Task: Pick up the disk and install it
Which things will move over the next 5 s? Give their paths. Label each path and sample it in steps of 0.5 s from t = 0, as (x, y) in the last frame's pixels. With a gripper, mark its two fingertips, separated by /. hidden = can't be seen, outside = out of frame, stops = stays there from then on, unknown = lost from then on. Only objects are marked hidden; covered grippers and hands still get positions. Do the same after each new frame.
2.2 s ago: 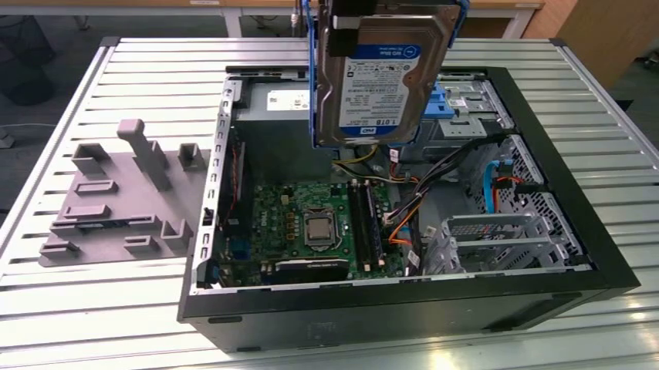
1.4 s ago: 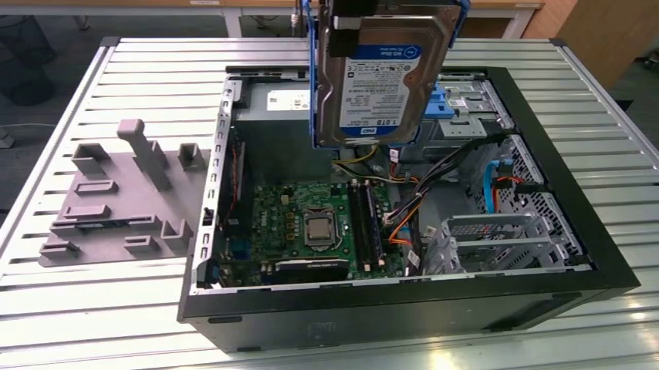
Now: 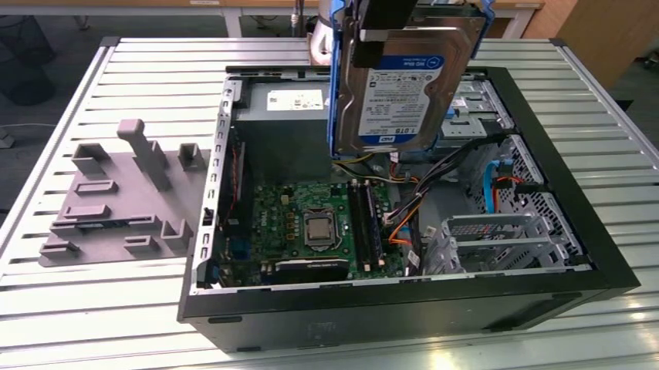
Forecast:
hard disk in blue caddy: (402, 85) (402, 86) (405, 87) (418, 91) (425, 105) (432, 120) (448, 130) (459, 140) (470, 152) (489, 159) (512, 163)
black robot gripper: (367, 64)/(364, 52) (367, 64)/(365, 53) (370, 66)/(368, 54) (384, 70)/(381, 59) (391, 86)/(388, 75) (398, 105)/(395, 92) (416, 119)/(413, 106) (429, 132)/(425, 118) (441, 145)/(436, 131) (461, 153)/(456, 139) (487, 157)/(481, 144)

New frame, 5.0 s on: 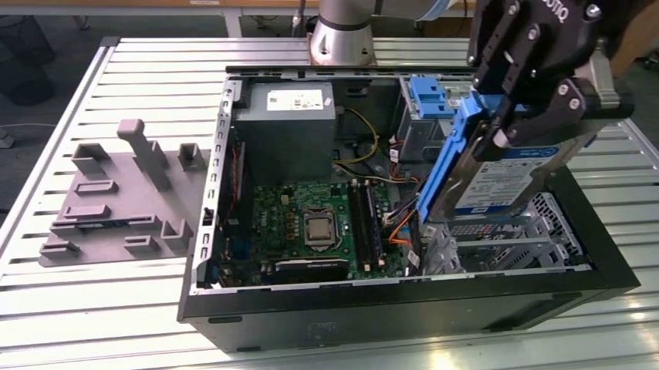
hard disk in blue caddy: (512, 163) (522, 164) (532, 165) (540, 169) (544, 175) (544, 179) (544, 181) (544, 183) (543, 186) (542, 189) (540, 192)
black robot gripper: (487, 157)/(481, 144) (500, 159)/(494, 146) (513, 161)/(507, 148) (522, 165)/(516, 151) (526, 171)/(520, 158) (527, 175)/(521, 162) (527, 178)/(521, 165) (527, 180)/(521, 167) (527, 183)/(521, 169) (526, 186)/(519, 172) (523, 189)/(517, 175)

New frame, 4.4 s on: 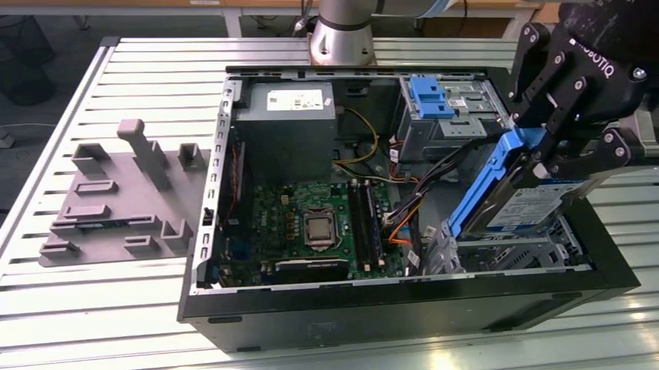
hard disk in blue caddy: (543, 188) (540, 191) (529, 202) (504, 225) (479, 248) stops
black robot gripper: (526, 185)/(520, 172) (524, 188)/(517, 174) (521, 192)/(513, 174) (517, 197)/(506, 170) (514, 201)/(498, 165) (504, 198)/(498, 183) (499, 198)/(496, 193) (495, 201)/(493, 197) (493, 205)/(491, 201) stops

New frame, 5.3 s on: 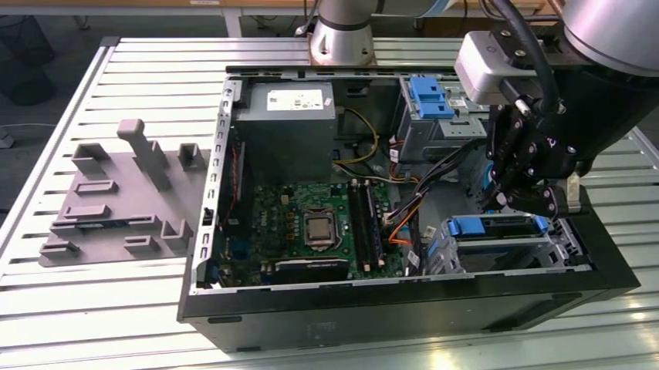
black robot gripper: (491, 208)/(489, 203) (500, 207)/(498, 203) (509, 205)/(506, 200) (516, 199)/(514, 195) (523, 194)/(521, 190) (526, 193)/(524, 189) (526, 194)/(524, 189) (526, 194)/(524, 190) (524, 195)/(522, 190) stops

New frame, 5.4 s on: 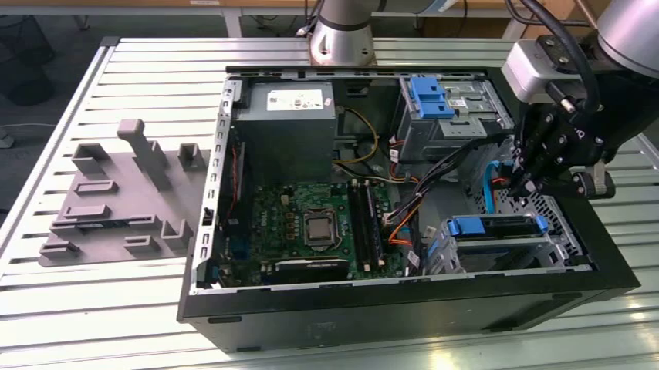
black robot gripper: (519, 195)/(517, 191) (519, 200)/(517, 196) (520, 205)/(518, 201) (520, 209)/(518, 205) (520, 211)/(518, 207) (519, 215)/(517, 210) (518, 217)/(516, 213) stops

